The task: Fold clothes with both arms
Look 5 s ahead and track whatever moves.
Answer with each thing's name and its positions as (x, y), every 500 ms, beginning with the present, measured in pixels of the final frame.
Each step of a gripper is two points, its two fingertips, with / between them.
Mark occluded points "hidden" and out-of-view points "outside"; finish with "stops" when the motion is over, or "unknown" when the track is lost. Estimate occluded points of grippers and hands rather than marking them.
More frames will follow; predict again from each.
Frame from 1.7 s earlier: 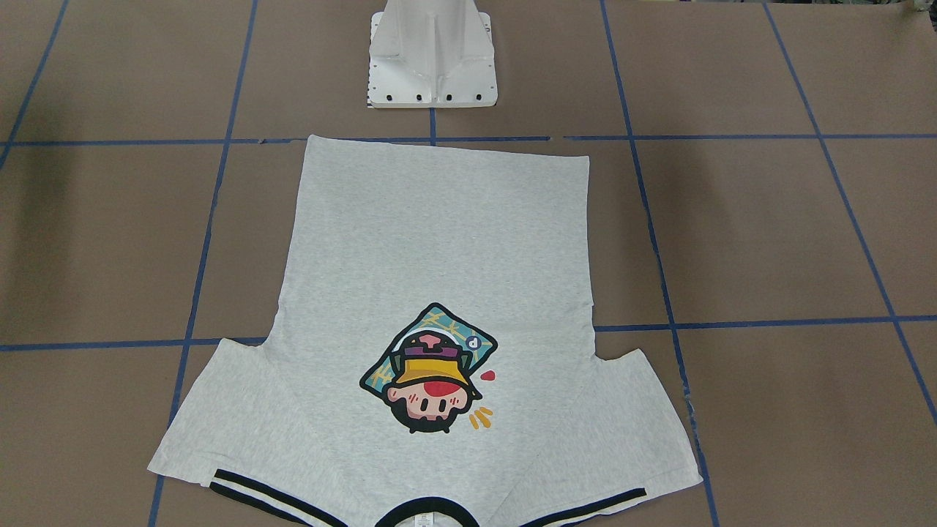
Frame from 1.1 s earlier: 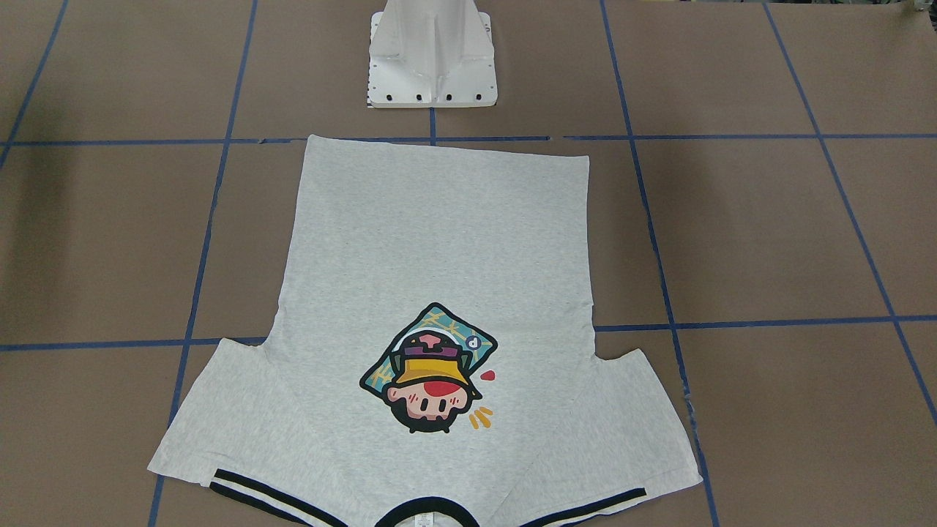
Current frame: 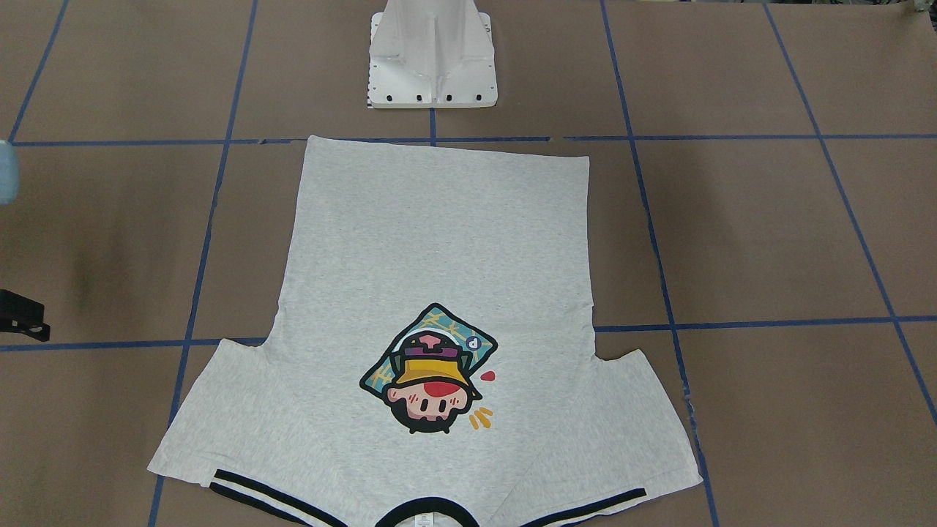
robot's right gripper: (49, 336)/outside (123, 413)/(59, 426) (150, 450)/(91, 450) (165, 470)/(115, 462) (174, 474)/(132, 465) (172, 470)/(146, 465) (164, 465)/(163, 465) (240, 440)/(239, 440) (310, 441)/(309, 441) (310, 475)/(309, 475) (327, 481)/(301, 478)

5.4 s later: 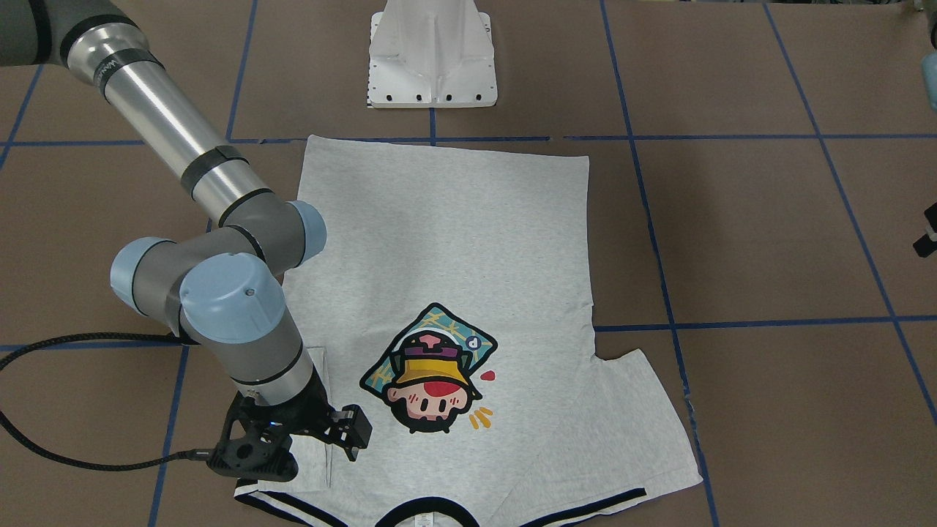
robot's left gripper: outside/(918, 254) (857, 319)/(800, 305) (769, 385)/(714, 375) (732, 435)/(679, 432) (722, 456)/(674, 455) (709, 467)/(685, 466) (705, 469)/(683, 469) (698, 467)/(683, 467) (686, 469)/(685, 469) (623, 465)/(623, 465) (551, 451)/(550, 451)
robot's right gripper: (350, 454)/(290, 449) (267, 400)/(208, 392) (145, 367)/(94, 357) (92, 315)/(46, 308) (71, 296)/(27, 291) (65, 293)/(22, 287) (62, 296)/(19, 290) stops

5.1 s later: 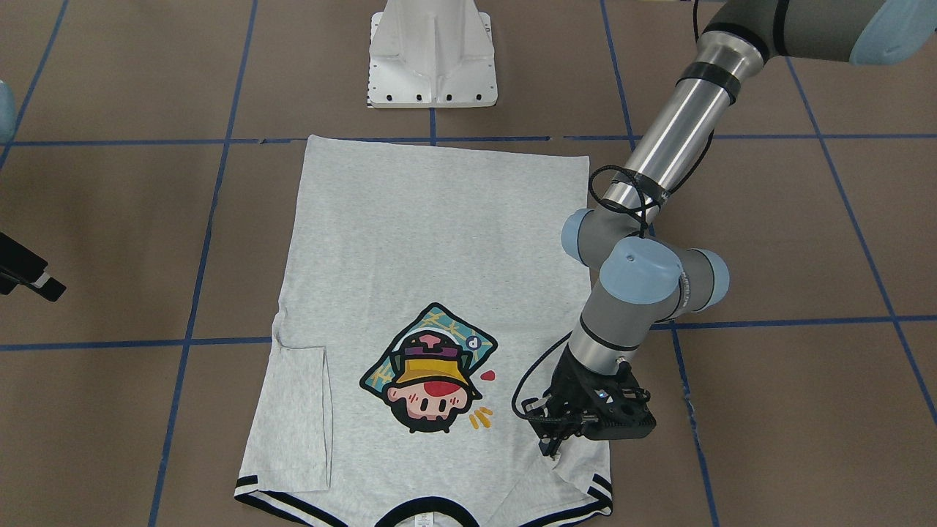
robot's left gripper: (546, 452)/(545, 452) (544, 463)/(537, 464) (554, 449)/(513, 451) (552, 357)/(512, 355) (580, 249)/(543, 242) (593, 218)/(556, 210) (595, 214)/(557, 206) (597, 214)/(558, 205) (607, 212)/(570, 202) (609, 209)/(573, 199) (588, 181)/(553, 179)
robot's right gripper: (59, 295)/(15, 289) (59, 299)/(14, 293) (90, 284)/(46, 279) (197, 241)/(154, 234) (301, 183)/(262, 171) (329, 145)/(294, 130) (331, 143)/(300, 128) (328, 144)/(307, 134) (324, 144)/(312, 137) (316, 138)/(316, 138) (307, 128)/(307, 128)

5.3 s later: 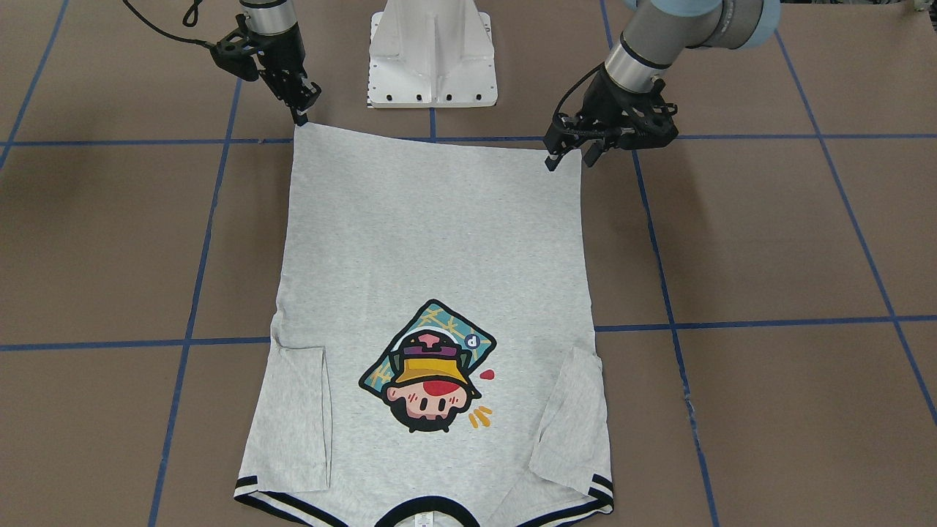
grey cartoon-print T-shirt: (430, 337) (430, 336) (429, 335) (429, 335) (429, 335) (429, 335) (429, 334) (429, 324) (428, 298) (428, 271) (429, 294)
robot's left gripper: (584, 165)/(549, 168) (575, 138)/(544, 146) (572, 131)/(543, 142) (576, 138)/(549, 149) (581, 143)/(556, 155) (581, 147)/(559, 157) (571, 153)/(569, 154) (563, 128)/(563, 129) (547, 71)/(546, 71) (539, 54)/(539, 54) (557, 103)/(556, 103)
robot's right gripper: (302, 125)/(302, 124) (299, 123)/(298, 123) (300, 119)/(300, 119) (301, 118)/(301, 118) (301, 118)/(301, 118) (301, 118)/(301, 118) (302, 118)/(302, 118) (301, 114)/(301, 114) (287, 86)/(286, 86) (278, 60)/(278, 60) (286, 106)/(286, 106)

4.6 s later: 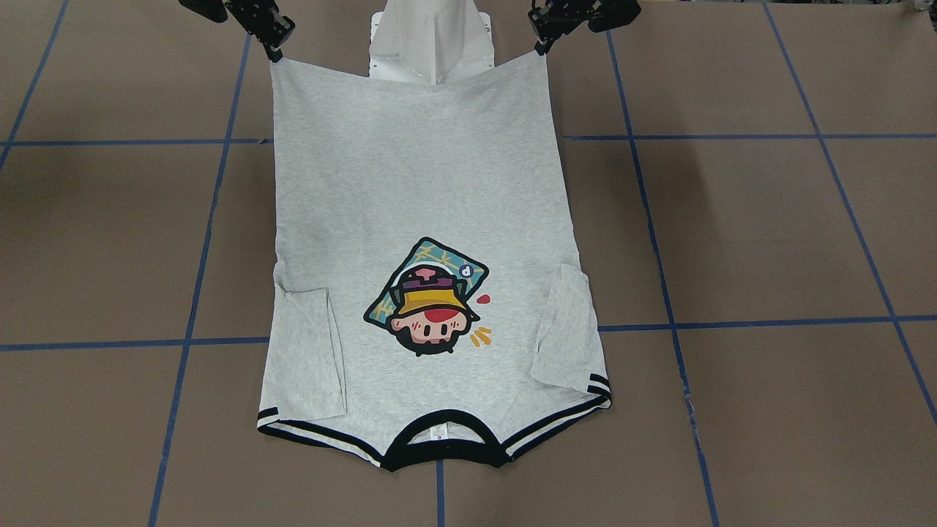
grey cartoon-print T-shirt: (427, 268) (430, 297) (432, 325) (433, 332) (434, 339) stops
robot's left gripper: (539, 55)/(539, 55) (562, 117)/(561, 117) (591, 222)/(590, 222) (620, 276)/(619, 276) (610, 328)/(610, 328) (617, 354)/(616, 355) (627, 362)/(621, 363) (643, 372)/(635, 373) (629, 348)/(624, 348) (634, 309)/(622, 308) (660, 304)/(618, 301)
robot's right gripper: (277, 61)/(277, 61) (289, 119)/(288, 119) (263, 209)/(263, 209) (242, 266)/(242, 266) (258, 331)/(258, 331) (261, 372)/(260, 372) (266, 385)/(264, 383) (285, 386)/(246, 366) (307, 290)/(265, 270) (312, 264)/(282, 241) (307, 268)/(279, 245)

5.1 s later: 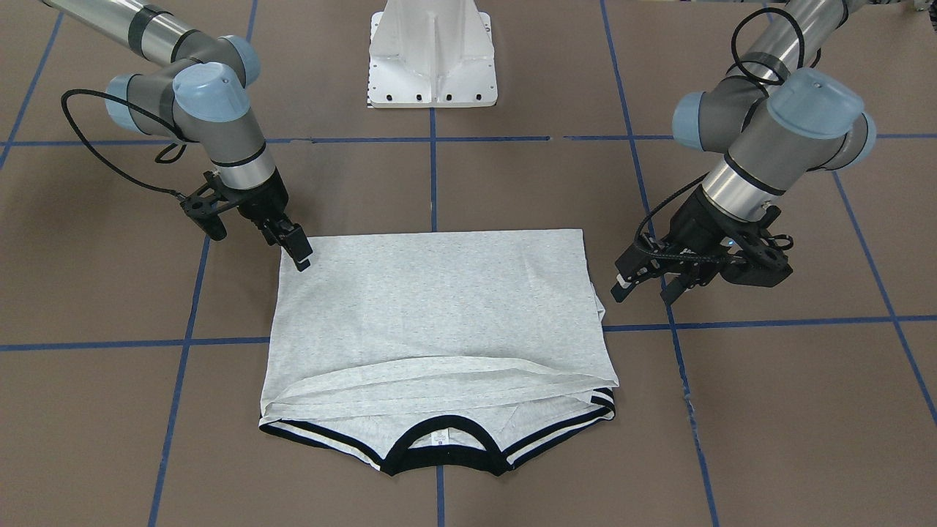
grey cartoon-print T-shirt: (438, 344) (438, 344) (438, 344) (434, 341) (427, 331) (399, 271) (371, 212) (368, 205) stops
robot's left gripper: (662, 302)/(616, 299) (661, 302)/(615, 298) (667, 304)/(620, 301) (673, 306)/(627, 304) (673, 306)/(627, 304) (639, 274)/(595, 267) (598, 188)/(559, 177) (569, 156)/(533, 152) (543, 164)/(507, 173) (539, 174)/(505, 186) (542, 176)/(511, 190)
robot's right gripper: (304, 268)/(276, 245) (298, 267)/(274, 246) (303, 259)/(282, 239) (297, 249)/(294, 246) (288, 229)/(287, 229) (279, 155)/(278, 155) (307, 63)/(306, 63) (318, 49)/(296, 37) (310, 124)/(276, 100) (271, 195)/(243, 168) (270, 201)/(243, 174)

